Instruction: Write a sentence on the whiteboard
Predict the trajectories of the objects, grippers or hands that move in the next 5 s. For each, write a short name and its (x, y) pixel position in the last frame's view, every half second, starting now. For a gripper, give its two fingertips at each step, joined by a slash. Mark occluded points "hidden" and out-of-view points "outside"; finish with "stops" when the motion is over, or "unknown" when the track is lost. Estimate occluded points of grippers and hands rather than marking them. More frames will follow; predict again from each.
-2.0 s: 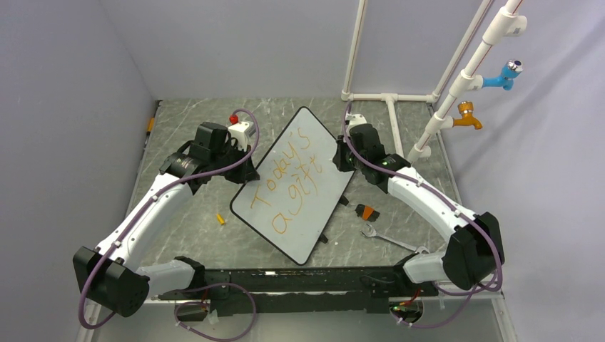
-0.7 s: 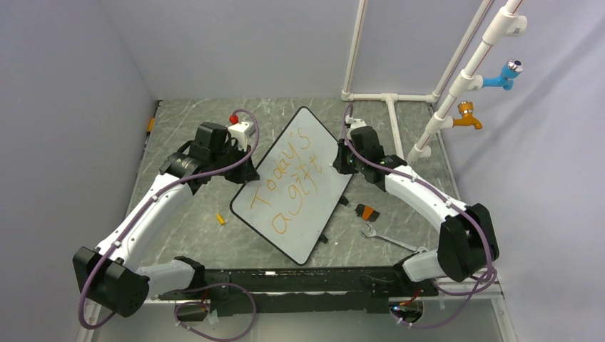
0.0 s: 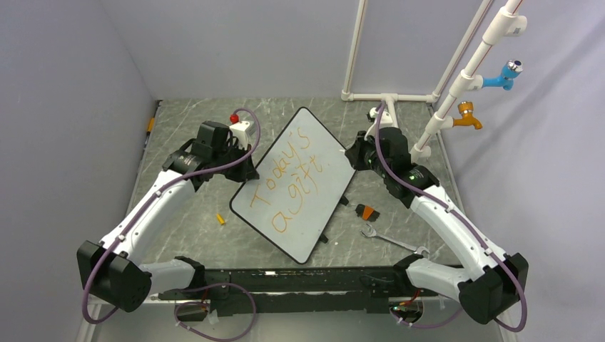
white marker pen: (361, 152) (362, 156) (362, 156) (363, 158) (364, 175) (362, 177) (361, 177) (361, 177) (361, 176) (360, 176) (355, 170)
robot's left gripper: (257, 176)/(257, 176) (252, 175)/(256, 176) (249, 173)/(257, 176) (242, 170)/(261, 177) (233, 164)/(257, 172) (205, 191)/(231, 187) (195, 217)/(212, 206) (214, 221)/(223, 215) (218, 224)/(224, 220) (220, 223)/(222, 222) (208, 189)/(210, 188)
robot's right gripper: (348, 152)/(350, 152) (349, 156)/(352, 156) (349, 156)/(352, 156) (351, 157)/(353, 157) (351, 181)/(353, 181) (351, 180)/(353, 180) (349, 178)/(351, 178) (349, 178)/(352, 177) (349, 177)/(351, 176) (349, 177)/(351, 176) (343, 170)/(345, 169)

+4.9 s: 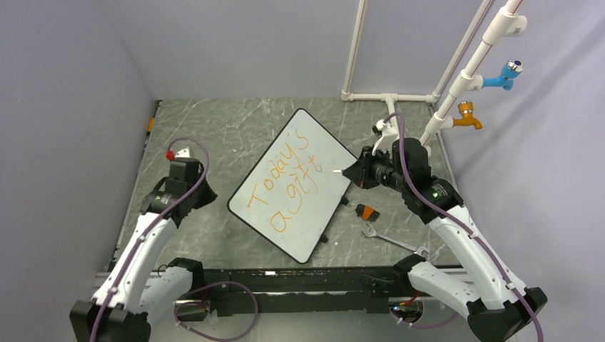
white marker pen: (357, 171) (342, 163) (330, 161) (324, 160) (319, 163) (314, 166) (310, 169) (308, 171) (304, 173) (299, 176) (293, 178)
orange marker cap: hidden (209, 163) (244, 157) (273, 169) (280, 176) (281, 180) (281, 180) (281, 180) (281, 181) (279, 183) (274, 185)
robot's left gripper: (212, 196)/(214, 195) (205, 173)/(207, 173) (240, 161)/(242, 162) (272, 170)/(273, 172) (278, 184)/(278, 186) (278, 183)/(279, 185) (278, 183)/(279, 185) (278, 183)/(278, 185) (278, 182)/(278, 184) (277, 185)/(277, 186) (272, 189)/(272, 190)
robot's right gripper: (345, 171)/(347, 171) (330, 164)/(332, 163) (322, 162)/(323, 161) (317, 159)/(318, 158) (311, 163)/(312, 162) (306, 168)/(307, 167) (303, 170)/(304, 169) (300, 173)/(301, 171) (297, 175)/(298, 174) (291, 178)/(292, 177) (283, 182)/(284, 181)

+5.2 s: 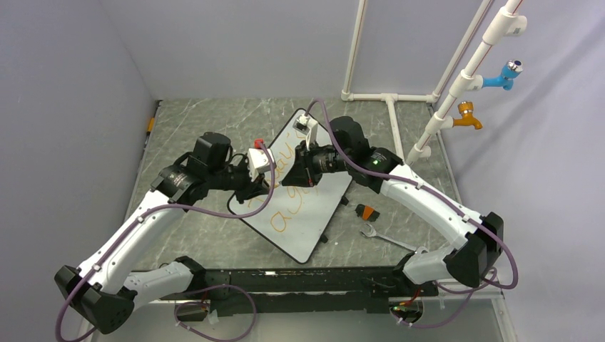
white marker pen: (291, 179) (284, 180) (277, 180) (271, 181) (263, 182) (255, 178) (263, 169) (313, 154) (345, 179) (351, 205) (352, 214)
orange marker cap: (272, 186) (266, 188) (260, 190) (254, 194) (247, 195) (241, 192) (249, 182) (298, 166) (332, 194) (341, 221) (341, 229)
robot's left gripper: (270, 189)/(271, 191) (266, 190)/(267, 192) (262, 192)/(263, 194) (257, 197)/(257, 198) (251, 197)/(252, 198) (249, 193)/(250, 194) (254, 164)/(264, 189) (251, 153)/(266, 182) (234, 140)/(257, 157) (220, 136)/(247, 151) (217, 136)/(245, 149)
robot's right gripper: (282, 183)/(283, 181) (275, 182)/(276, 182) (268, 183)/(270, 182) (261, 187)/(262, 186) (253, 189)/(254, 188) (247, 185)/(249, 184) (256, 172)/(258, 171) (310, 146)/(313, 145) (339, 182)/(342, 182) (346, 217)/(348, 217) (344, 220)/(346, 220)

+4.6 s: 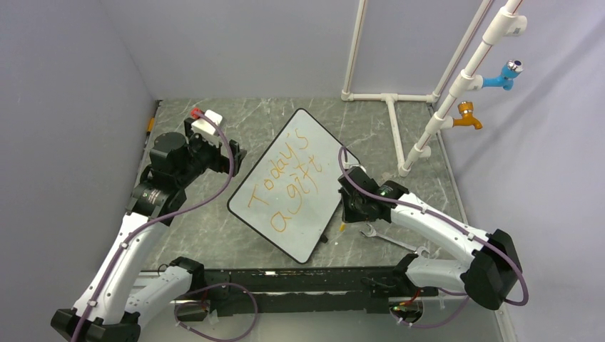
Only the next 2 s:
robot's right gripper: (345, 218)/(347, 218) (342, 220)/(348, 220) (335, 217)/(362, 215) (330, 178)/(360, 175) (336, 166)/(364, 161)

